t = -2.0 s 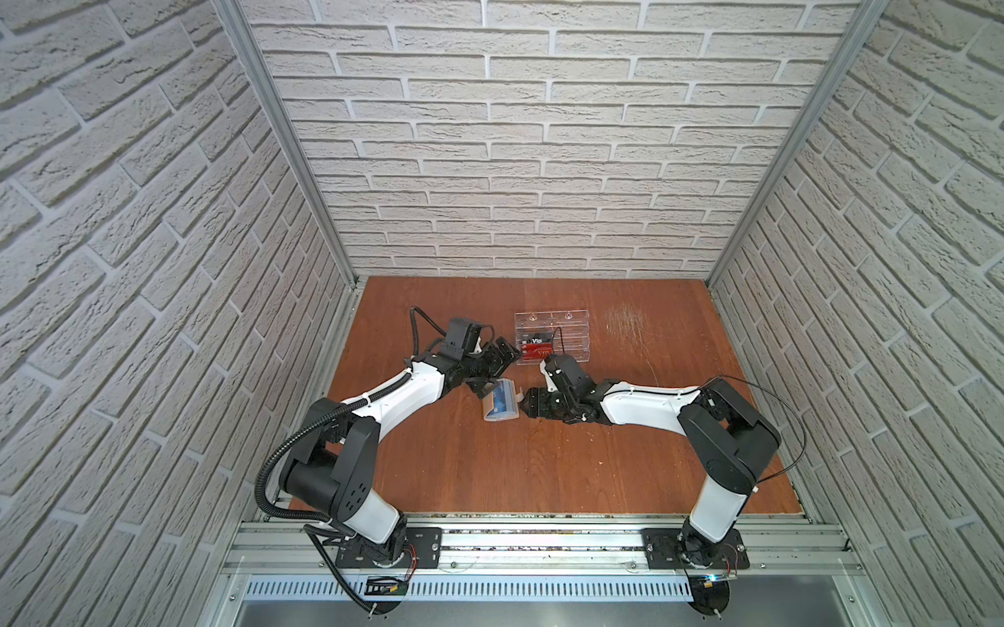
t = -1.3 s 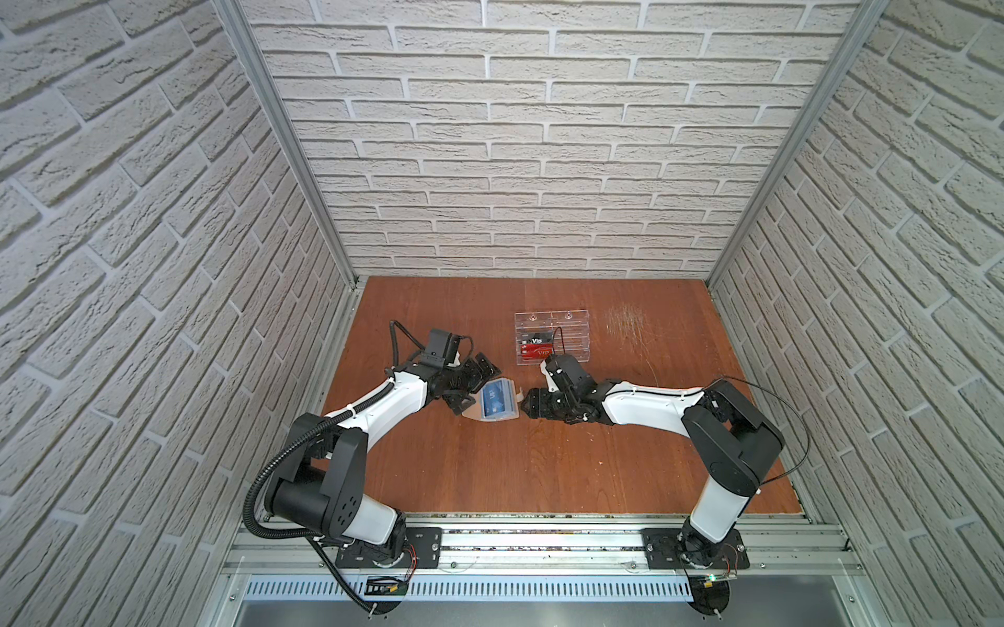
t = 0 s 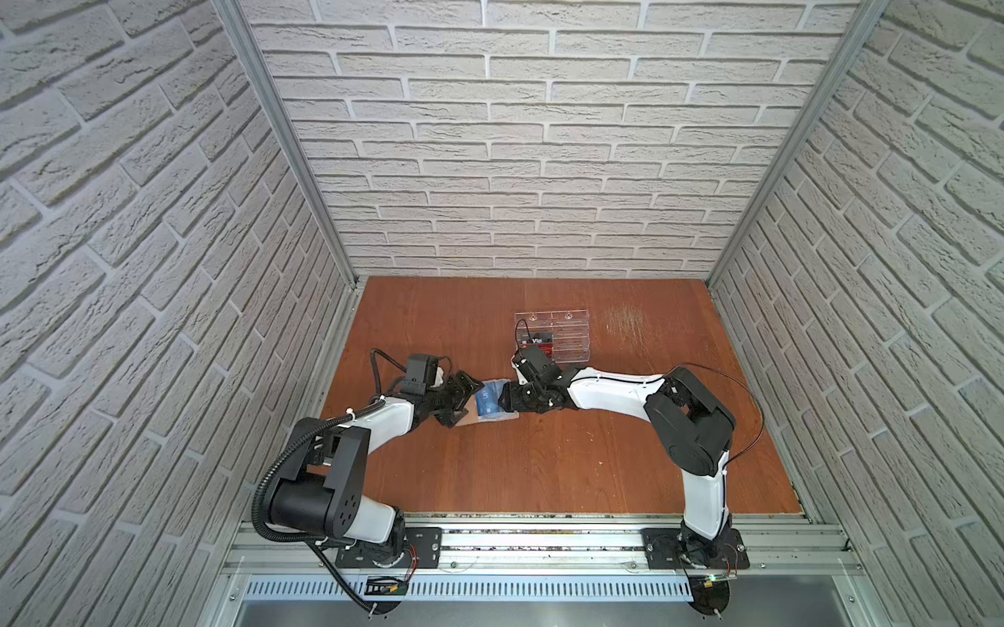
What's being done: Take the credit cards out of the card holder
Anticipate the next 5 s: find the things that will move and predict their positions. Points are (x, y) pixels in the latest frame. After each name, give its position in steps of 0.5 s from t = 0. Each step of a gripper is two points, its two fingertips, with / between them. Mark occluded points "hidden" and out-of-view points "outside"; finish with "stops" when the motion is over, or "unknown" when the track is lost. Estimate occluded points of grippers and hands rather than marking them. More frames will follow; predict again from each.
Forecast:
robot's left gripper: (467, 409)/(482, 385) (470, 403)/(479, 389) (473, 397)/(478, 390) (478, 395)/(480, 393) (481, 390)/(482, 389) (483, 390)/(484, 390) (483, 389)/(484, 389) (484, 390)/(485, 390) stops

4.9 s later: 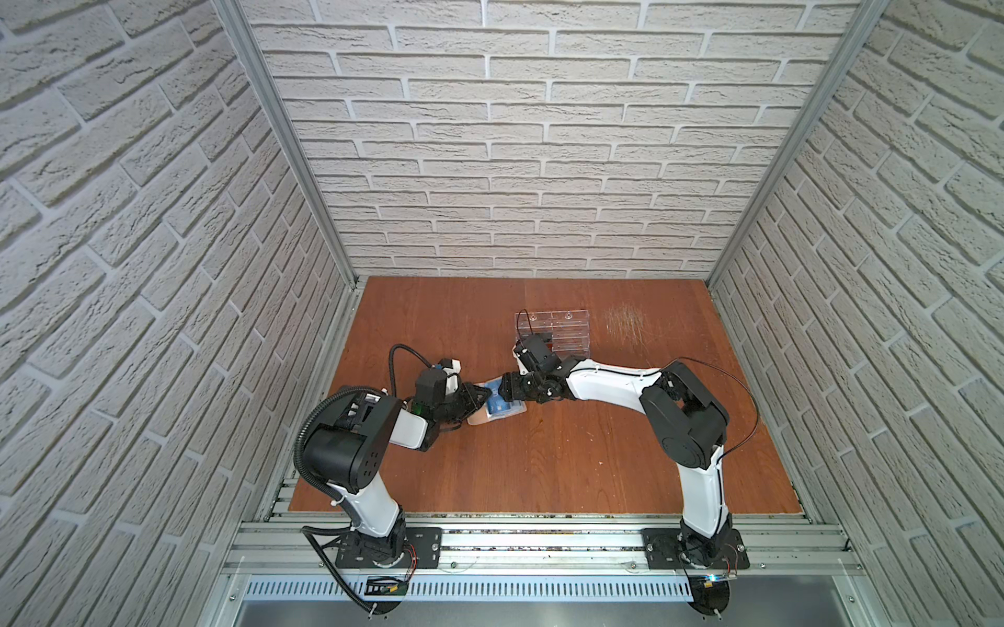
blue credit card: (499, 398) (502, 398) (504, 397) (504, 397) (506, 397) (510, 396) (515, 395) stops
robot's left gripper: (489, 395)/(492, 392) (492, 396)/(495, 393) (492, 398)/(496, 395) (494, 396)/(499, 392) (497, 394)/(502, 390) (501, 393)/(506, 389) (507, 393)/(512, 389) (511, 392)/(516, 389) stops
robot's right gripper: (501, 391)/(523, 391) (506, 393)/(527, 393) (512, 397)/(533, 397) (515, 397)/(532, 397) (516, 397)/(530, 397) (517, 397)/(530, 398) (523, 398)/(537, 399) (528, 398)/(542, 399) stops

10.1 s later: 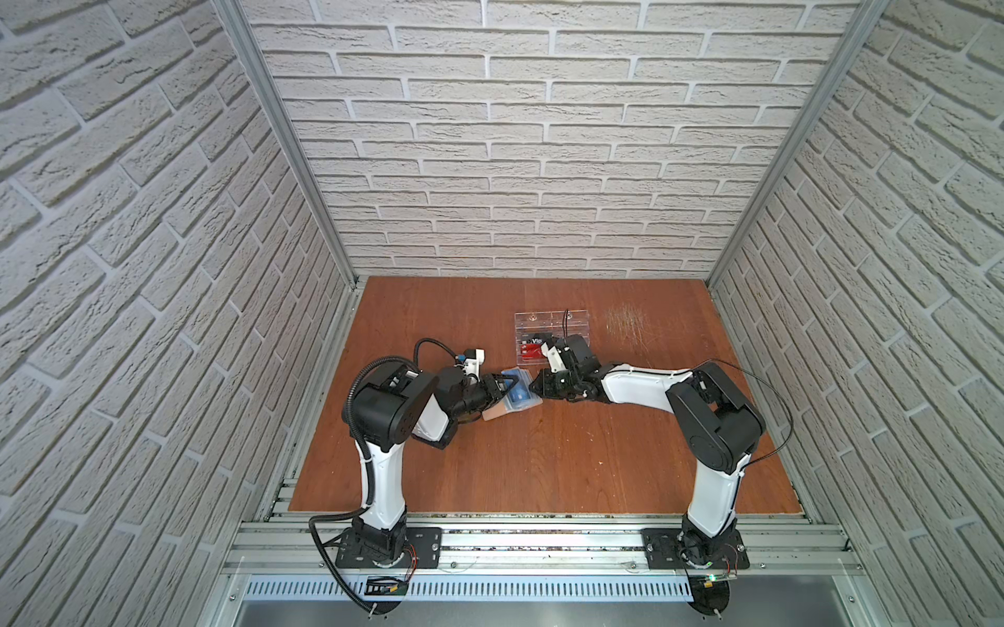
blue credit card: (516, 389) (515, 389) (513, 389) (513, 389) (511, 389) (510, 389) (504, 387) (497, 384) (497, 375) (507, 341) (516, 331)
robot's left gripper: (515, 382)/(518, 379) (512, 384)/(514, 381) (509, 387)/(511, 384) (507, 388)/(509, 386) (506, 387)/(508, 386) (504, 387)/(505, 386) (498, 385)/(498, 385) (492, 383)/(492, 383) (491, 375)/(492, 375) (506, 329)/(507, 329) (521, 320)/(522, 321)
robot's right gripper: (529, 389)/(534, 390) (529, 389)/(534, 389) (529, 389)/(534, 389) (529, 389)/(534, 389) (529, 389)/(534, 389) (529, 389)/(534, 389) (529, 389)/(534, 389) (529, 391)/(539, 392) (533, 389)/(557, 391) (564, 369)/(596, 373) (587, 358)/(618, 367)

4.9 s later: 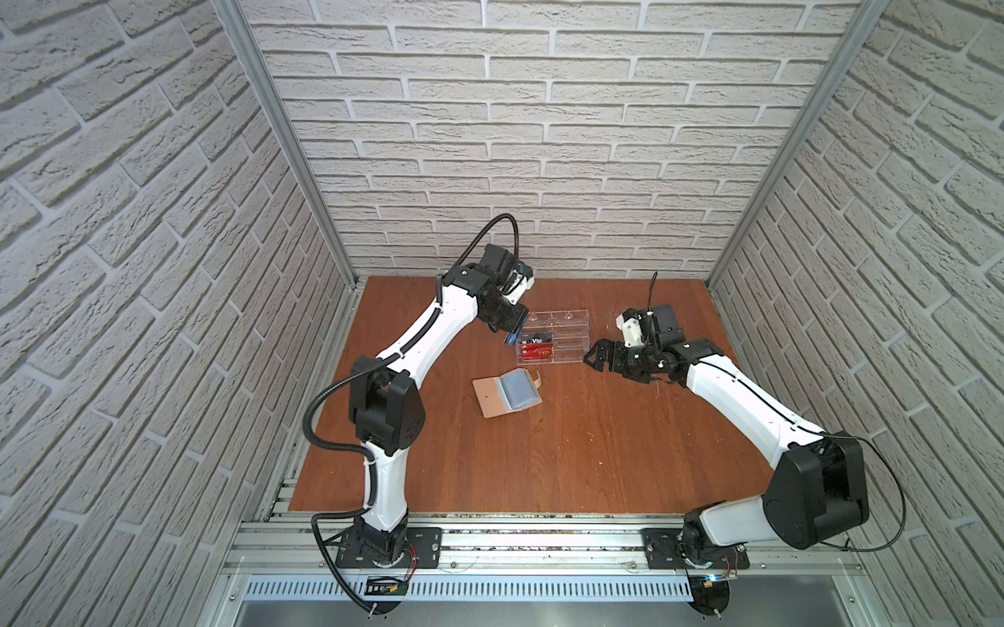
blue credit card: (515, 332) (524, 328) (529, 330) (533, 333) (536, 335) (537, 335) (537, 335) (537, 335) hidden hidden hidden
robot's left gripper: (519, 322)/(520, 322) (529, 317)/(529, 318) (532, 318)/(532, 319) (539, 314)/(539, 315) (544, 321)/(544, 322) stops

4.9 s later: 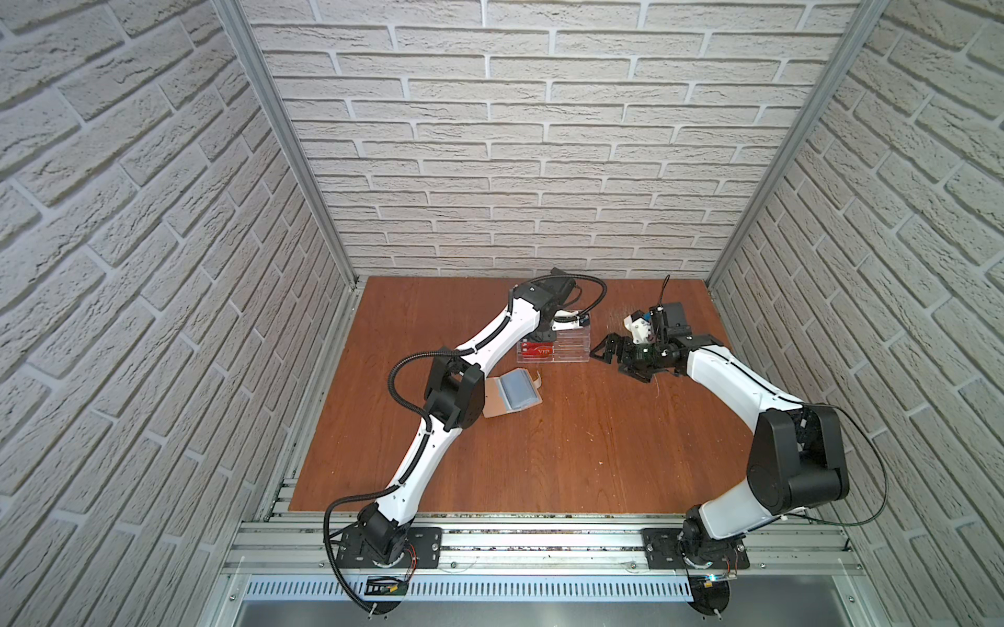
robot's left gripper: (544, 325)/(544, 328) (543, 321)/(544, 329) (539, 298)/(545, 333) (473, 286)/(506, 306) (449, 351)/(478, 338) (469, 348)/(497, 337) (470, 348)/(499, 339) (470, 353)/(503, 346) (460, 348)/(495, 340) (475, 359)/(504, 345) (492, 382)/(516, 360)
robot's right gripper: (592, 354)/(618, 369) (592, 354)/(618, 369) (592, 354)/(618, 368) (583, 340)/(614, 349) (539, 336)/(572, 326) (535, 334)/(568, 322) (533, 323)/(566, 313) (532, 317)/(567, 307) (537, 327)/(571, 317) (542, 356)/(577, 350) (542, 394)/(575, 391)

